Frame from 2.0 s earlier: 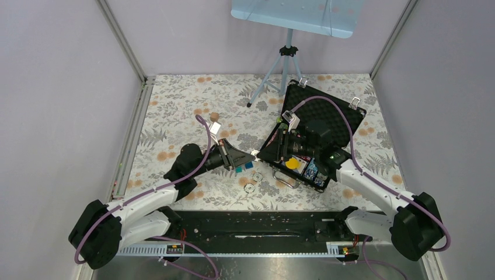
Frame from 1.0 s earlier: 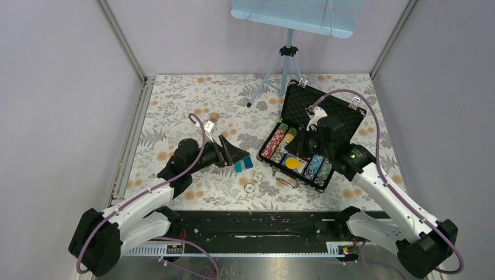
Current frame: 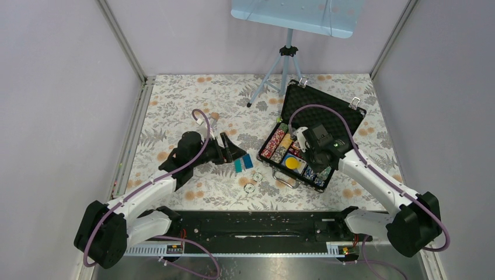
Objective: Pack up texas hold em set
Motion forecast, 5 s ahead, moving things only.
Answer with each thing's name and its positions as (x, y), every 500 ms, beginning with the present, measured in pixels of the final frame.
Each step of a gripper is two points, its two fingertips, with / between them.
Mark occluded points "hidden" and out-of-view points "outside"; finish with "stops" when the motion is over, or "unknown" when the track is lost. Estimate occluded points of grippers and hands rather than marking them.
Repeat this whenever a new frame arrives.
robot's right gripper: (315, 168)/(315, 168) (321, 173)/(321, 173) (323, 175)/(323, 175) (321, 178)/(324, 175) (319, 167)/(326, 160) (324, 156)/(336, 155) (341, 165)/(349, 172) (340, 163)/(346, 170) (337, 162)/(342, 166) (335, 161)/(337, 163) (334, 160)/(335, 160)

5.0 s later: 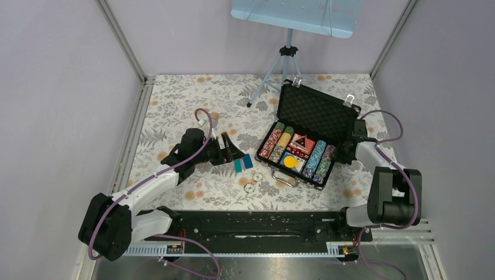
black poker set case: (307, 134) (291, 128) (283, 126) stops
robot's left gripper: (233, 158)/(245, 155) (231, 158)/(243, 154) (229, 157)/(242, 154) (225, 159)/(238, 155) (208, 165)/(221, 157) (199, 163)/(211, 154) stops
robot's right gripper: (333, 158)/(334, 159) (318, 147)/(319, 148) (314, 142)/(316, 143) (316, 139)/(322, 141) (260, 168)/(271, 167) (240, 189)/(255, 185) (242, 192)/(257, 188) (243, 191)/(256, 187) stops

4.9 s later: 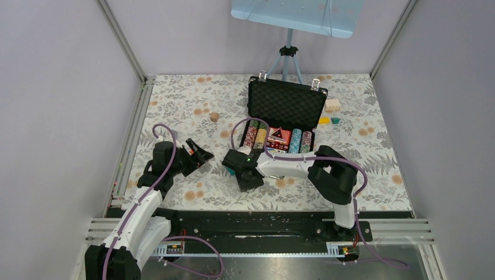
robot's left gripper: (200, 164)/(212, 155) (204, 163)/(215, 154) (220, 157)/(228, 150) (241, 161)/(246, 157) (247, 162)/(251, 159) (252, 161)/(253, 160) (254, 160)/(254, 160) (255, 155)/(255, 155) (256, 146)/(256, 146) stops
robot's right gripper: (246, 189)/(255, 187) (248, 189)/(257, 186) (248, 179)/(256, 173) (249, 171)/(256, 164) (249, 169)/(256, 162) (250, 168)/(256, 161) (250, 167)/(257, 159) (255, 156)/(271, 147) (259, 147)/(266, 146) (257, 146)/(258, 146) (266, 148)/(266, 148)

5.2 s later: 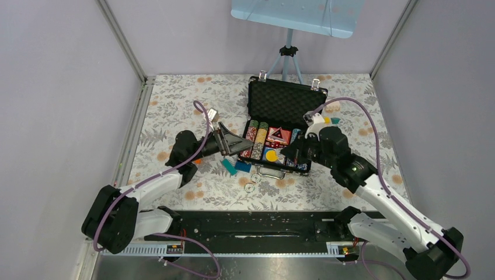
robot's left gripper: (251, 146)/(253, 143) (241, 149)/(249, 147) (238, 150)/(246, 149) stops
robot's right gripper: (282, 150)/(282, 150) (301, 155)/(301, 155) (298, 165)/(298, 165) (300, 165)/(300, 165) (299, 163)/(299, 163) (302, 156)/(302, 156) (303, 152)/(303, 152) (302, 161)/(302, 161) (301, 160)/(301, 160) (301, 166)/(302, 162) (300, 159)/(302, 154)

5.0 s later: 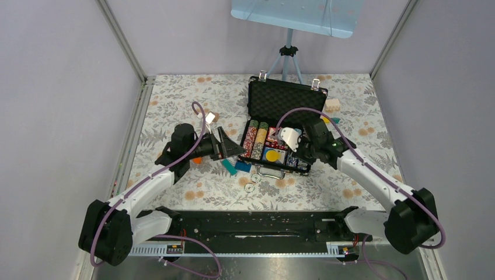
robot's left gripper: (237, 152)/(246, 150) (233, 160)/(247, 158) (235, 179)/(252, 181) (240, 184)/(256, 188) (242, 182)/(255, 186) (249, 186)/(259, 189) (248, 186)/(260, 190) (247, 187)/(257, 191) (248, 188)/(256, 191) (244, 187)/(250, 190) (238, 182)/(251, 188)

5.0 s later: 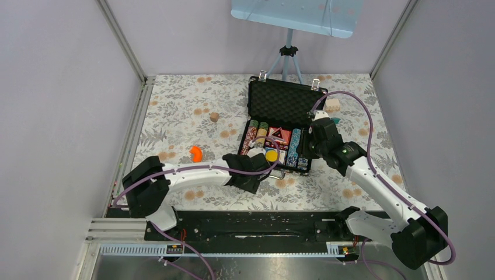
robot's left gripper: (239, 182)/(252, 187) (235, 184)/(248, 189) (235, 185)/(247, 189) (236, 186)/(247, 189) (236, 186)/(246, 189) (236, 186)/(245, 189) (236, 186)/(244, 188) (235, 183)/(243, 186) (241, 172)/(249, 175) (246, 168)/(253, 171) (247, 169)/(254, 172)
robot's right gripper: (297, 150)/(303, 150) (296, 150)/(302, 150) (296, 151)/(302, 151) (296, 151)/(302, 151) (296, 152)/(302, 151) (296, 152)/(302, 152) (296, 152)/(301, 152) (293, 152)/(299, 153) (275, 159)/(280, 160) (259, 157)/(263, 159) (251, 162)/(254, 164)

